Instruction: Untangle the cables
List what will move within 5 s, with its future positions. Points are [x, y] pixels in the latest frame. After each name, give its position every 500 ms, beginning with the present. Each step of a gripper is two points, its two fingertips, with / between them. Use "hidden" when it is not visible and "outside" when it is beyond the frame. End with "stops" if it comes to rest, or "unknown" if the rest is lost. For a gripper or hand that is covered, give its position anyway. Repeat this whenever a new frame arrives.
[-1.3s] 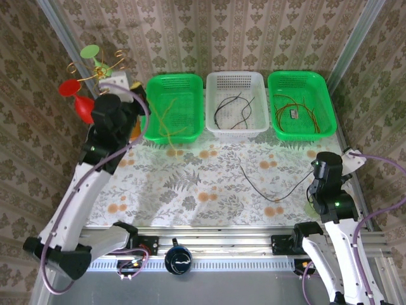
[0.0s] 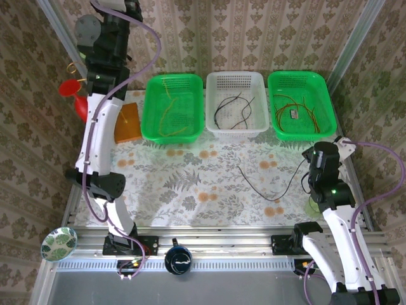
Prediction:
yellow cable: [155, 57] [178, 105] [177, 116] stops
black cable: [284, 178] [284, 177] [284, 174] [285, 168] [292, 152] [293, 101] [274, 71] [255, 64] [243, 89] [236, 113] [235, 113]
robot's left gripper: outside [168, 69]/[168, 69] [174, 104]/[174, 104] [169, 115]/[181, 116] [163, 92]/[182, 95] [176, 122]/[195, 126] [179, 134]/[198, 137] [177, 139]/[196, 142] [176, 142]/[194, 144] [174, 142]/[193, 144] [171, 142]/[190, 145]
robot's right gripper: [322, 146]/[323, 146] [323, 145]/[323, 146] [322, 141]/[322, 142] [322, 137]/[323, 137] [324, 119]/[324, 120] [316, 65]/[316, 65] outside [270, 6]/[271, 7] [248, 69]/[249, 69] [230, 109]/[231, 109] [233, 89]/[254, 89]

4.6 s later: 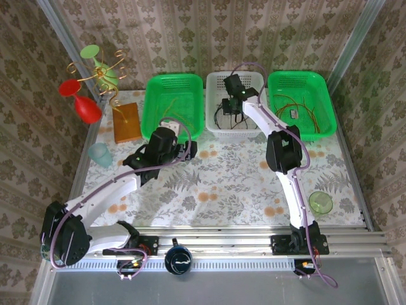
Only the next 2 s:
robot's left gripper: [174, 142]/[193, 144] [169, 143]/[189, 145] [140, 141]/[164, 141] [131, 147]/[155, 150] [126, 146]/[149, 148]
robot's right gripper: [231, 108]/[232, 108] [237, 87]/[260, 87] [265, 135]/[289, 132] [280, 145]/[303, 148] [276, 142]/[298, 144]

